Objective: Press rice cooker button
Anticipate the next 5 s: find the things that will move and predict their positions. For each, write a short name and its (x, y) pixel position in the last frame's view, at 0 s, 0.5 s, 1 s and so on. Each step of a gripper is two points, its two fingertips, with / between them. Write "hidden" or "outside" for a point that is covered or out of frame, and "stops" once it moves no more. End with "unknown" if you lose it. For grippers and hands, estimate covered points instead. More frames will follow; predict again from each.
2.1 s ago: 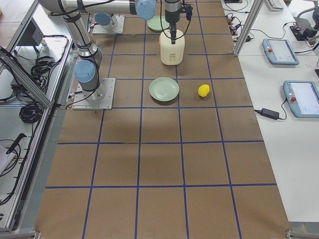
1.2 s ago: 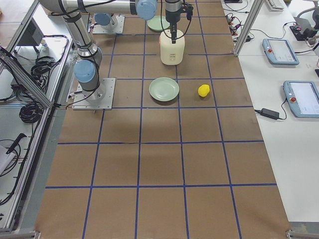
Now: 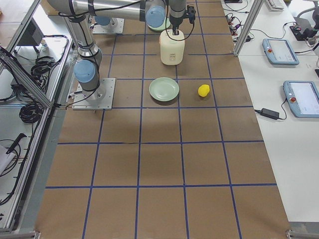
robot gripper: (174, 35)/(177, 35) (175, 38)/(178, 38) (176, 40)/(178, 40) (176, 40)/(178, 40) (176, 41)/(178, 41) (177, 42)/(179, 42) (177, 43)/(179, 43) stops

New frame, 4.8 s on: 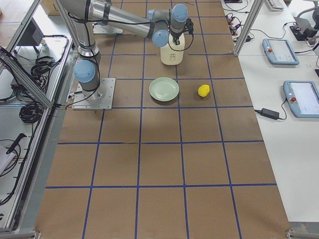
cream rice cooker lid: (172, 38) (172, 38) (172, 36) (172, 28) (172, 26) (172, 23) stops
robot gripper: (176, 45)/(178, 45) (176, 45)/(178, 45) (175, 43)/(177, 43) (174, 38)/(176, 38) (173, 39)/(175, 39) (173, 39)/(175, 39) (172, 40)/(174, 40) (174, 41)/(176, 41) (175, 41)/(177, 41) (176, 39)/(178, 39) (174, 39)/(176, 39)

